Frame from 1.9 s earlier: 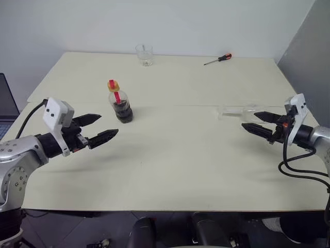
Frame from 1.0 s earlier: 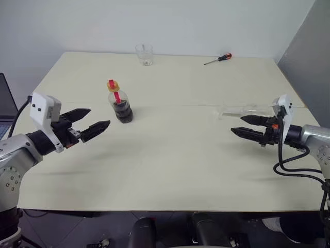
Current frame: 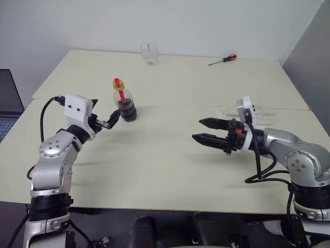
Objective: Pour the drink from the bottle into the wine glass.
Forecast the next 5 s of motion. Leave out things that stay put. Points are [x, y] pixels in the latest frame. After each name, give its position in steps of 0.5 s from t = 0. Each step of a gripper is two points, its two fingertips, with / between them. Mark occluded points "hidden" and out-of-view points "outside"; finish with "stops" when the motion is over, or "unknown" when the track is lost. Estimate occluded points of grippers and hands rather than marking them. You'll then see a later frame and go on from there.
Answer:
plastic bottle of dark drink: [125, 104] [125, 104] [126, 104] [126, 103] [126, 103] [126, 103] [127, 103] [141, 109] [158, 116] [170, 121] [173, 121]
yellow bottle cap with red tape: [118, 84] [118, 84] [119, 83] [120, 83] [120, 83] [120, 83] [120, 83] [136, 88] [156, 95] [170, 101] [174, 101]
left gripper: [98, 100]/[121, 110] [110, 99]/[133, 109] [113, 99]/[134, 108] [115, 99]/[136, 106] [115, 98]/[136, 103] [120, 101]/[139, 106] [123, 99]/[139, 103] [137, 105]/[152, 109] [155, 113]/[168, 118] [167, 118]/[180, 123] [170, 119]/[182, 124]
right gripper: [192, 136]/[199, 121] [194, 135]/[203, 120] [194, 132]/[204, 117] [195, 129]/[205, 115] [195, 129]/[205, 115] [192, 132]/[202, 118] [191, 133]/[201, 118] [184, 125]/[196, 112] [174, 115]/[190, 105] [166, 108]/[185, 99] [164, 106]/[183, 98]

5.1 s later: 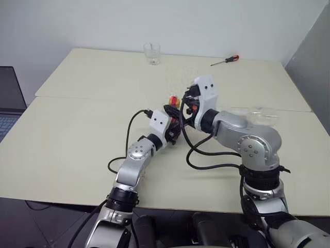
yellow bottle cap with red tape: [174, 101] [175, 102] [176, 103] [170, 104] [178, 107] [174, 106] [173, 106] [172, 106] [172, 106] [171, 105] [169, 100]
right gripper: [163, 106]/[183, 98] [166, 103]/[177, 99] [167, 106]/[178, 99] [164, 109]/[171, 98] [173, 118]/[181, 103] [181, 113]/[195, 96] [165, 110]/[184, 96] [163, 107]/[183, 97] [164, 106]/[180, 99] [165, 105]/[176, 100] [163, 101]/[168, 94]

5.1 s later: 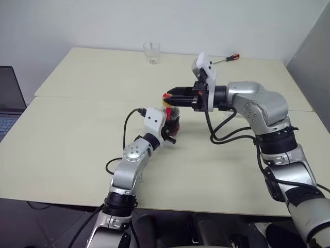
plastic bottle of dark drink: [170, 119] [168, 125] [173, 127] [175, 125] [176, 123] [176, 122] [176, 122] [175, 122] [175, 122] [177, 123] [179, 123]
yellow bottle cap with red tape: [168, 99] [166, 106] [171, 109] [174, 107] [175, 105] [176, 104] [175, 104] [174, 104] [175, 104] [177, 104] [180, 105]
left gripper: [166, 114]/[179, 119] [164, 121]/[177, 127] [170, 122]/[183, 128] [171, 121]/[184, 127] [172, 121]/[185, 127] [173, 120]/[185, 127] [172, 120]/[185, 126] [172, 120]/[184, 126] [172, 120]/[184, 126] [173, 120]/[186, 126] [175, 121]/[187, 126]
right gripper: [163, 100]/[167, 92] [163, 107]/[162, 99] [167, 106]/[164, 88] [163, 98]/[168, 79] [158, 96]/[173, 83] [155, 94]/[176, 86] [154, 91]/[175, 83] [153, 88]/[174, 81] [154, 96]/[174, 88] [160, 97]/[181, 89] [168, 103]/[188, 93]

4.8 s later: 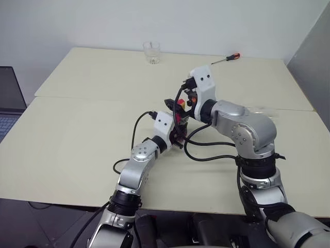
plastic bottle of dark drink: [179, 123] [178, 123] [177, 122] [176, 120] [176, 117] [177, 114] [175, 113] [178, 116] [182, 119] [184, 120] [186, 121]
yellow bottle cap with red tape: [180, 104] [180, 105] [179, 103] [177, 100] [178, 97] [178, 94] [177, 93] [177, 95] [180, 96] [183, 96] [186, 96]
left gripper: [175, 120]/[188, 126] [175, 121]/[187, 127] [173, 119]/[185, 124] [172, 117]/[184, 122] [173, 114]/[185, 120] [174, 112]/[186, 118] [173, 110]/[185, 116] [180, 111]/[190, 119] [187, 114]/[196, 123] [189, 116]/[197, 125] [190, 118]/[199, 127]
right gripper: [164, 100]/[185, 91] [172, 107]/[192, 96] [183, 118]/[200, 105] [181, 117]/[197, 103] [170, 103]/[188, 93] [161, 92]/[181, 84] [156, 86]/[176, 76] [165, 84]/[184, 71] [169, 91]/[188, 77] [166, 93]/[184, 79] [163, 96]/[181, 82]

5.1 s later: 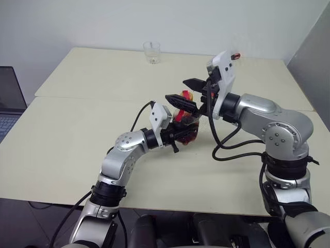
plastic bottle of dark drink: [186, 121] [186, 121] [186, 121] [183, 124] [182, 123] [179, 121] [178, 120] [142, 110] [105, 111] [95, 114] [93, 116]
yellow bottle cap with red tape: [186, 96] [186, 97] [186, 97] [196, 68] [232, 95] [265, 137] [272, 148] hidden hidden hidden [271, 149]
left gripper: [190, 118]/[199, 127] [190, 118]/[198, 127] [190, 118]/[198, 127] [188, 120]/[196, 128] [186, 120]/[195, 128] [182, 117]/[191, 126] [181, 116]/[190, 124] [138, 107]/[151, 111] [100, 109]/[113, 110] [89, 114]/[109, 115] [88, 132]/[110, 130]
right gripper: [165, 96]/[183, 82] [172, 101]/[189, 85] [174, 100]/[180, 92] [182, 69]/[189, 63] [219, 94]/[227, 91] [257, 133]/[266, 132] [260, 135]/[281, 133] [213, 131]/[229, 118] [179, 139]/[189, 120] [173, 142]/[182, 121] [177, 140]/[185, 119]

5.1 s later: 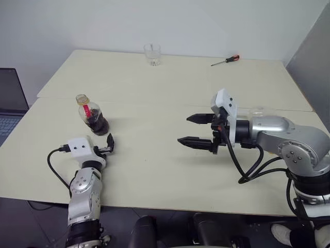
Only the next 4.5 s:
clear wine glass: [253, 115] [253, 115] [252, 115] [250, 114] [250, 114] [250, 111] [237, 99] [180, 92] [163, 106] [163, 113]
left gripper: [88, 136]/[110, 133] [128, 140]/[148, 145] [166, 122]/[181, 139] [168, 121]/[182, 139] [167, 122]/[182, 139] [166, 122]/[181, 139] [163, 122]/[177, 139] [145, 131]/[161, 145] [129, 136]/[148, 146] [131, 135]/[150, 145]
right gripper: [177, 140]/[186, 119] [203, 119]/[218, 113] [228, 107]/[245, 117] [235, 105]/[242, 119] [237, 108]/[242, 118] [238, 109]/[241, 113] [222, 99]/[227, 101] [173, 100]/[178, 99] [158, 114]/[163, 113] [157, 121]/[163, 120]

